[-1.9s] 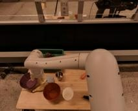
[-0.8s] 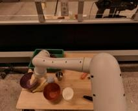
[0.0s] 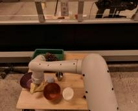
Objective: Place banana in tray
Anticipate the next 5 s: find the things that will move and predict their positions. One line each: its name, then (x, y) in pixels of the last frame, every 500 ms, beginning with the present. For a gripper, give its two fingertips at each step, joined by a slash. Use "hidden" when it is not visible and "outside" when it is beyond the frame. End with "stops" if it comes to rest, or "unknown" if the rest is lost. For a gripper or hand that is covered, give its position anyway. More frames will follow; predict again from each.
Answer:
yellow banana: (40, 88) (37, 94) (38, 92) (39, 87) (39, 80) (41, 71) (42, 66) (44, 62) (45, 60) (47, 61) (49, 64)
grey cloth: (47, 82) (45, 85) (45, 85) (46, 84) stops
robot's right gripper: (44, 84)/(33, 94) (42, 88)/(37, 92) (40, 88)/(39, 89) (39, 83)/(38, 84) (37, 74)/(37, 75) (39, 67)/(38, 68) (41, 61)/(40, 61) (42, 56)/(41, 56) (46, 53)/(42, 53) (51, 54)/(39, 55) (53, 56)/(39, 56)

